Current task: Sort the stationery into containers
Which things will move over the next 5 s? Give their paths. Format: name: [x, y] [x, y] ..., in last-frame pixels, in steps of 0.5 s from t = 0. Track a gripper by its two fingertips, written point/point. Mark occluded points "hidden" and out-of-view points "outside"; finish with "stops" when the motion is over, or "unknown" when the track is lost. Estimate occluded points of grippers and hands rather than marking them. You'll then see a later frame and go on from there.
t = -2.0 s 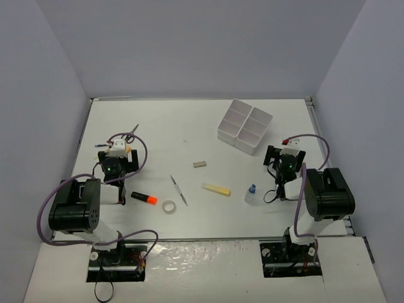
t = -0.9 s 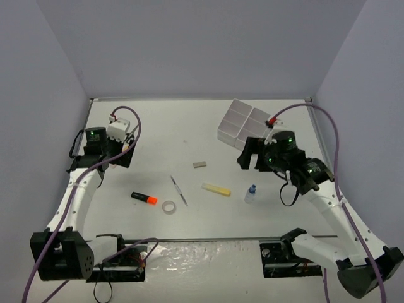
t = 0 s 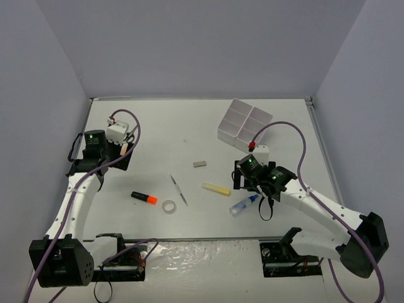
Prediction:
robot's left gripper: [101, 151]/[125, 159] [100, 151]/[125, 159] [100, 153]/[124, 161] [97, 152]/[121, 159] [97, 146]/[122, 154] [98, 149]/[122, 157] [100, 152]/[124, 160] [101, 151]/[124, 159] [107, 131]/[121, 136] [123, 135]/[127, 136] [123, 136]/[127, 137]
robot's right gripper: [238, 183]/[261, 183] [236, 185]/[260, 191] [242, 199]/[255, 206] [248, 194]/[253, 196] [261, 109]/[267, 112] [264, 91]/[270, 92] [259, 98]/[264, 98] [250, 100]/[268, 101] [243, 85]/[265, 84] [229, 96]/[250, 93] [229, 100]/[251, 97]

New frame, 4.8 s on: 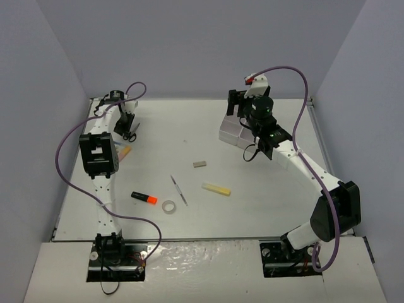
black-handled scissors: [132, 134] [133, 133] [143, 120] [152, 100] [153, 102] [157, 107] [159, 109] [159, 108] [160, 108] [164, 111] [221, 84]
robot's left gripper: [123, 136]/[127, 137] [127, 136]/[128, 136] [138, 130]/[139, 131] [145, 101]/[147, 101] [146, 108]/[147, 109] [150, 112]/[152, 112] [150, 111]/[152, 112] [149, 111]/[151, 111] [152, 110]/[153, 111] [145, 111]/[164, 116] [139, 116]/[159, 121]
robot's right gripper: [228, 99]/[250, 96] [228, 102]/[249, 98] [212, 99]/[231, 95] [163, 111]/[174, 112] [154, 110]/[162, 111] [154, 103]/[161, 104] [156, 105]/[163, 106] [160, 110]/[169, 112] [155, 106]/[161, 109] [163, 112]/[164, 112] [225, 82]/[227, 81]

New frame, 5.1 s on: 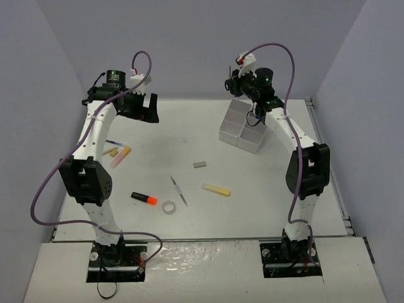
black-handled scissors: [229, 81] [241, 92] [238, 96] [237, 110] hidden [237, 112] stops
robot's left gripper: [139, 117]/[159, 121] [115, 123]/[135, 123] [117, 126]/[137, 126] [116, 128]/[136, 128] [116, 130]/[136, 131] [111, 146]/[131, 148] [101, 142]/[113, 144] [121, 146]/[130, 150] [122, 147]/[132, 152] [124, 151]/[132, 155] [128, 153]/[132, 155]
robot's right gripper: [225, 82]/[227, 81] [239, 92]/[241, 91] [235, 97]/[237, 95] [231, 105]/[241, 97] [223, 95]/[238, 83] [202, 146]/[216, 135] [209, 161]/[226, 153] [214, 157]/[232, 149] [218, 158]/[236, 150] stops

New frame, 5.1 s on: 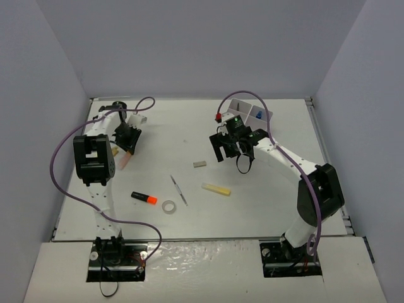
pink and orange highlighter: [126, 159] [140, 114] [167, 102] [215, 92] [233, 99] [235, 111] [235, 118] [237, 124] stops
robot's left gripper: [130, 152]/[134, 154] [141, 107]/[145, 109] [171, 92]/[176, 93] [224, 80]/[228, 82] [235, 93]/[238, 95] [236, 101]/[239, 104] [226, 102]/[238, 113] [160, 90]/[168, 116] [141, 177]/[137, 198] [150, 187]/[144, 206] [149, 190]/[148, 195]
robot's right gripper: [218, 157]/[236, 149] [209, 129]/[226, 122] [215, 97]/[233, 92] [247, 107]/[267, 108] [260, 100]/[281, 103] [262, 103]/[283, 106] [256, 110]/[277, 112] [249, 125]/[269, 125] [246, 132]/[265, 131] [246, 135]/[266, 134] [247, 136]/[267, 134]

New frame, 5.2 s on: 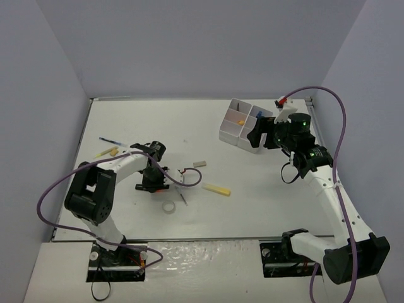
black highlighter with orange cap: [149, 188] [184, 147] [226, 104] [229, 110] [230, 119] stops
yellow highlighter: [217, 189] [217, 189] [217, 189] [217, 189] [217, 189] [217, 189] [217, 189] [216, 188] [215, 152] [214, 96] [226, 96]
robot's left gripper: [152, 186]/[151, 191] [176, 89]/[181, 92] [229, 95]/[233, 98] [232, 100]/[235, 104] [234, 109]/[236, 113] [222, 102]/[234, 117] [145, 91]/[167, 106] [110, 138]/[134, 147] [101, 140]/[125, 147] [100, 142]/[123, 148] [93, 144]/[116, 150]
robot's right gripper: [248, 135]/[268, 134] [253, 134]/[274, 135] [270, 123]/[290, 129] [273, 121]/[294, 129] [274, 122]/[295, 130] [257, 134]/[276, 139] [207, 180]/[222, 169] [212, 193]/[223, 181] [210, 188]/[213, 184] [214, 86]/[219, 84] [228, 99]/[233, 99]

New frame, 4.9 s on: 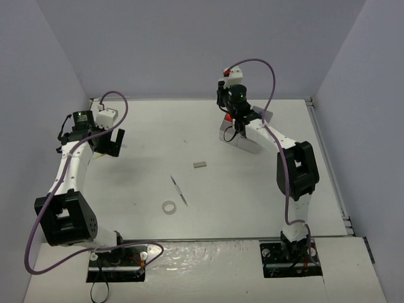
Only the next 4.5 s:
yellow highlighter: [222, 93] [234, 103] [237, 103] [241, 100] [239, 108] [238, 112] hidden hidden hidden hidden
robot's left gripper: [96, 144]/[119, 150] [95, 148]/[118, 153] [94, 148]/[117, 152] [94, 148]/[117, 152] [92, 150]/[115, 153] [93, 152]/[116, 155] [84, 151]/[104, 152] [85, 128]/[100, 134] [101, 130]/[110, 142] [117, 138]/[122, 150]
robot's right gripper: [219, 91]/[224, 90] [229, 103]/[234, 103] [235, 101]/[240, 101] [238, 95]/[242, 95] [236, 108]/[240, 108] [234, 110]/[239, 110] [227, 109]/[243, 109] [230, 101]/[247, 99] [226, 113]/[243, 110] [224, 117]/[241, 113]

